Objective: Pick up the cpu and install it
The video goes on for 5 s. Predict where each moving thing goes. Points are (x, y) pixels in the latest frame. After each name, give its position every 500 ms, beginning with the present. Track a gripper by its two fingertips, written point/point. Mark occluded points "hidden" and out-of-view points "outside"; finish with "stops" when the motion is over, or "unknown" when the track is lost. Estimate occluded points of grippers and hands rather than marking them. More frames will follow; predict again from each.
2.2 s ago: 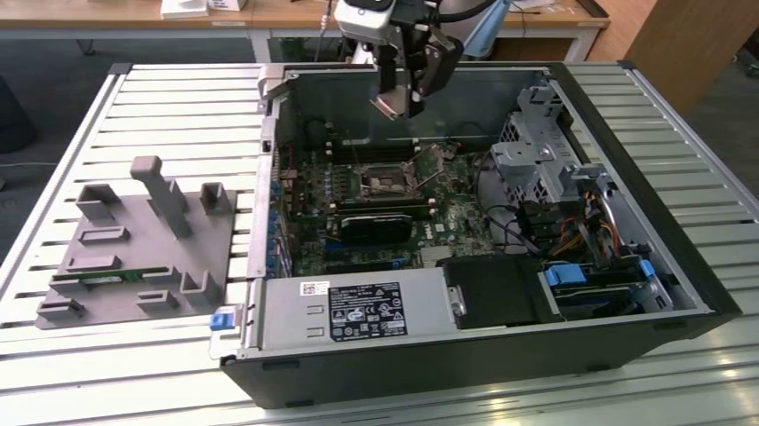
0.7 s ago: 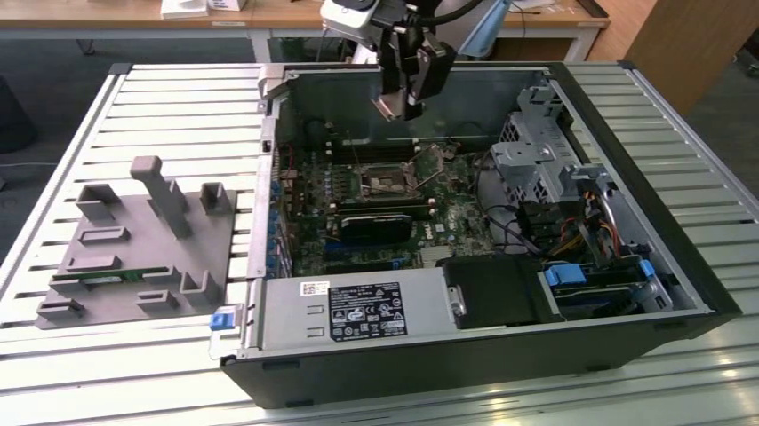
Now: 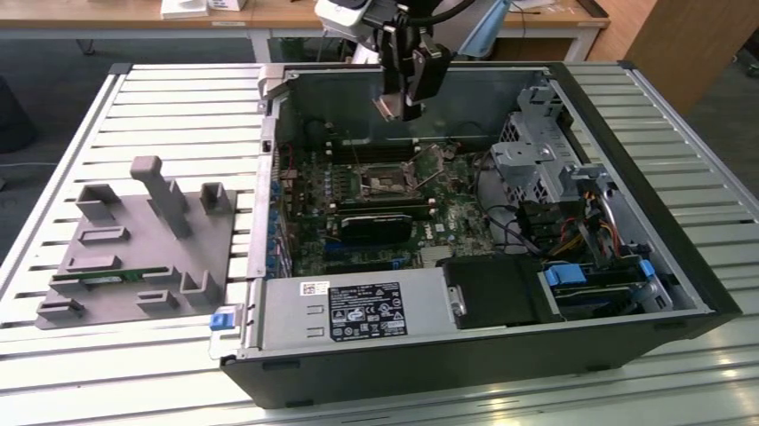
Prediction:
square silver CPU: (396, 105) (397, 106) (397, 108) (397, 111) (398, 113) (398, 115) (398, 117) (398, 118) (398, 120) stops
gripper: (408, 125)/(393, 103) (407, 126)/(394, 103) (407, 128)/(394, 105) (405, 131)/(394, 108) (404, 134)/(396, 111) (403, 135)/(396, 112) (403, 136)/(396, 113) (403, 138)/(396, 115) (401, 141)/(396, 117) (400, 143)/(395, 120) (400, 146)/(394, 123)

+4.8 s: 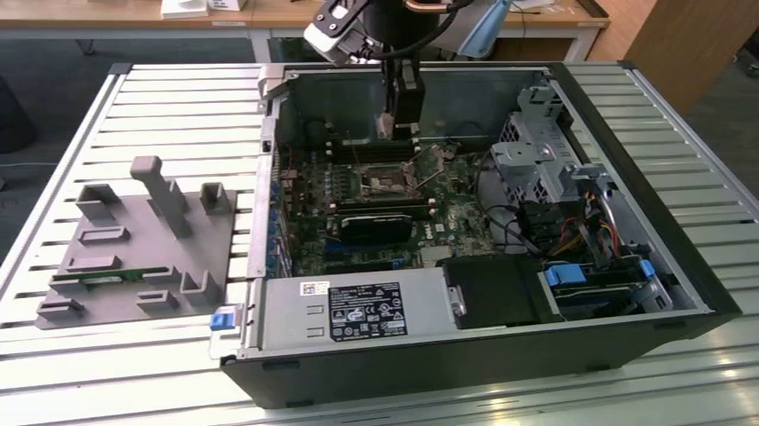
square silver CPU: (397, 124) (397, 128) (396, 131) (395, 135) (394, 138) (393, 141) (393, 143) stops
gripper: (400, 145)/(395, 122) (400, 147)/(393, 125) (399, 150)/(393, 127) (398, 154)/(392, 131) (397, 156)/(391, 134) (396, 158)/(390, 136) (396, 161)/(390, 139) (396, 162)/(390, 141) stops

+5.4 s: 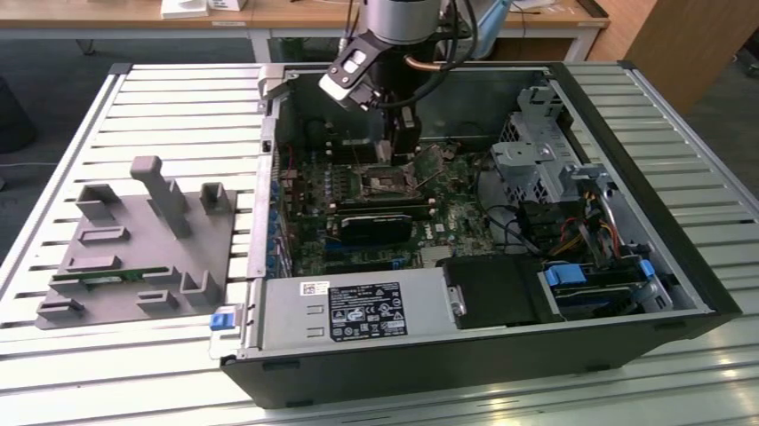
square silver CPU: (395, 150) (396, 153) (396, 156) (395, 159) (395, 159) (395, 161) (395, 162) (395, 164) stops
gripper: (397, 169)/(392, 147) (398, 171)/(392, 149) (397, 174)/(392, 153) (397, 176)/(392, 155) (396, 177)/(391, 156) (396, 178)/(391, 157) (396, 179)/(391, 159) (396, 180)/(391, 160) stops

